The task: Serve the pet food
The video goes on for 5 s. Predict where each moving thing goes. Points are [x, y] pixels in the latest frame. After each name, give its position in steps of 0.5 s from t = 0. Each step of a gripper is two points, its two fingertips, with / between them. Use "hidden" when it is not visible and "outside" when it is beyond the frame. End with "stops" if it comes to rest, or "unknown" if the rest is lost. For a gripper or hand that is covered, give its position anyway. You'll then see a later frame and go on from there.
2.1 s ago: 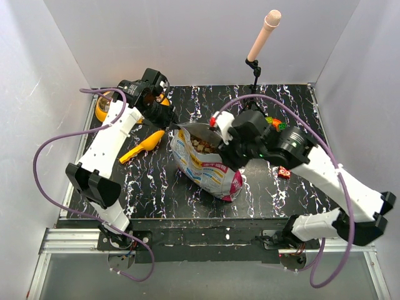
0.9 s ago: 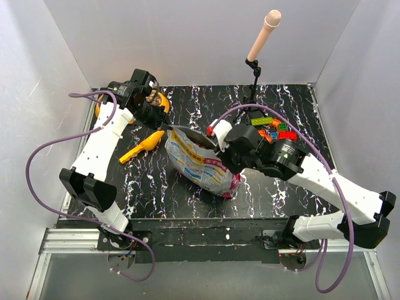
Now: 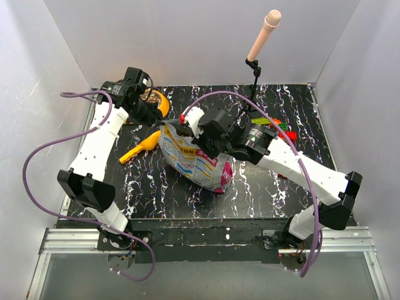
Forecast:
robot's left gripper: [162, 123]/[162, 123] [155, 136]/[158, 113] [191, 151]/[201, 125] [182, 153]/[186, 144] [181, 150]/[182, 149] [174, 150]/[179, 141] [177, 150]/[182, 139] [178, 143]/[179, 140] [177, 142]/[177, 142] [176, 143]/[176, 142] [176, 140]/[176, 139]
robot's right gripper: [203, 145]/[203, 145] [204, 149]/[204, 149] [203, 150]/[203, 150] [206, 152]/[206, 152] [196, 159]/[201, 147] [196, 149]/[197, 149] [200, 153]/[205, 143] [194, 157]/[200, 146] [194, 148]/[194, 148] [206, 151]/[206, 151] [215, 155]/[215, 155]

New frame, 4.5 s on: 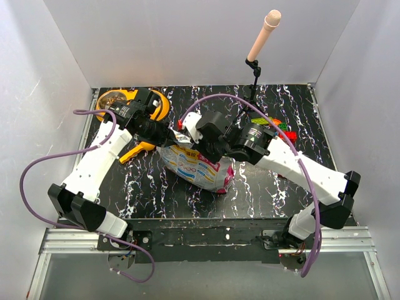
colourful pet food bag: [197, 163] [203, 160] [209, 157] [208, 155] [206, 153] [204, 152] stops
robot's left gripper: [176, 143]/[176, 142] [176, 139]/[176, 139] [183, 108]/[193, 98] [201, 136]/[212, 134] [190, 145]/[202, 149] [180, 145]/[191, 151] [192, 142]/[195, 144] [193, 144]/[194, 144] [192, 150]/[193, 151] [188, 159]/[189, 159] [188, 162]/[188, 162]
robot's right gripper: [206, 151]/[206, 151] [215, 154]/[215, 154] [222, 146]/[222, 146] [222, 137]/[222, 137] [195, 136]/[195, 136] [192, 136]/[192, 136] [193, 138]/[193, 138] [201, 113]/[218, 124] [211, 117]/[227, 118] [210, 105]/[215, 105] [206, 112]/[206, 112]

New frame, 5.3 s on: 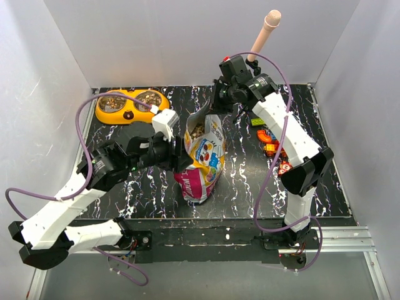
colourful pet food bag: [202, 154] [202, 156] [204, 157] [203, 161] [199, 169] [198, 162] [198, 163] [197, 166] [197, 168] stops
robot's left gripper: [181, 155]/[193, 160] [186, 145]/[205, 151] [197, 147]/[198, 148] [195, 154]/[195, 155] [190, 161]/[190, 162] [187, 139]/[188, 140] [187, 145]/[188, 146] [187, 145]/[188, 146] [188, 147]/[188, 147] [186, 150]/[186, 151] [184, 146]/[185, 149]
robot's right gripper: [207, 112]/[207, 112] [212, 113]/[212, 113] [223, 111]/[226, 112] [226, 132]/[233, 121] [211, 137]/[211, 114] [206, 141]/[205, 118] [195, 142]/[193, 121] [195, 151]/[191, 133] [203, 151]/[200, 134] [218, 147]/[218, 125] [220, 133]/[221, 131]

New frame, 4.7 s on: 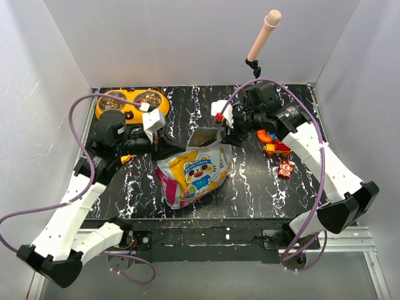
colourful pet food bag: [195, 169] [197, 170] [198, 171] [200, 172] [202, 171] stops
robot's left gripper: [186, 148]/[186, 149] [183, 130]/[188, 143] [209, 132]/[221, 151] [220, 143]/[226, 154] [217, 146]/[222, 159] [214, 152]/[216, 157] [213, 149]/[215, 152] [191, 140]/[201, 152] [193, 142]/[194, 143] [195, 150]/[195, 150] [188, 143]/[198, 154]
robot's right gripper: [221, 143]/[221, 127] [221, 131]/[221, 131] [230, 138]/[230, 138] [235, 139]/[235, 139] [235, 141]/[235, 141] [236, 143]/[236, 141] [218, 156]/[217, 135] [217, 153]/[217, 139] [220, 145]/[220, 145] [220, 150]/[221, 141] [208, 145]/[208, 145]

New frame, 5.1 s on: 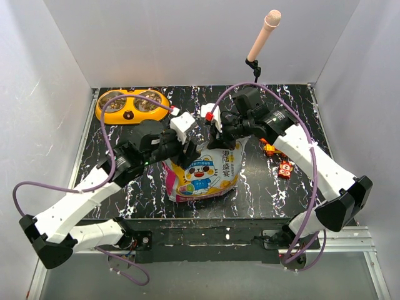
robot's left gripper: [190, 143]/[201, 154] [201, 152]/[202, 152] [200, 152]/[201, 153] [202, 146]/[206, 151] [212, 145]/[212, 146] [210, 142]/[216, 150] [216, 145]/[216, 146] [215, 145]/[221, 156] [220, 148]/[220, 149] [205, 148]/[210, 159] [195, 147]/[202, 158]
robot's right gripper: [208, 146]/[208, 146] [206, 154]/[206, 144] [217, 150]/[217, 145] [217, 146]/[217, 146] [221, 145]/[222, 141] [223, 144]/[223, 144] [231, 144]/[232, 137] [232, 144]/[232, 144] [228, 147]/[229, 141] [221, 147]/[221, 141] [215, 151]/[214, 145]

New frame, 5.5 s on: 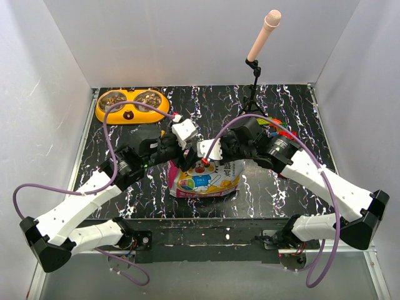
robot's left gripper: [193, 142]/[203, 156] [199, 142]/[209, 155] [211, 145]/[212, 146] [211, 147]/[211, 148] [211, 148]/[212, 150] [219, 147]/[219, 147] [215, 142]/[219, 149] [208, 147]/[209, 148] [204, 143]/[208, 150] [184, 140]/[192, 151] [175, 142]/[186, 152]
robot's right gripper: [217, 148]/[216, 146] [220, 144]/[220, 144] [231, 150]/[232, 136] [231, 142]/[231, 142] [237, 140]/[237, 140] [234, 142]/[235, 137] [222, 140]/[222, 140] [224, 147]/[225, 140] [215, 144]/[215, 144] [222, 149]/[222, 140] [218, 149]/[218, 140]

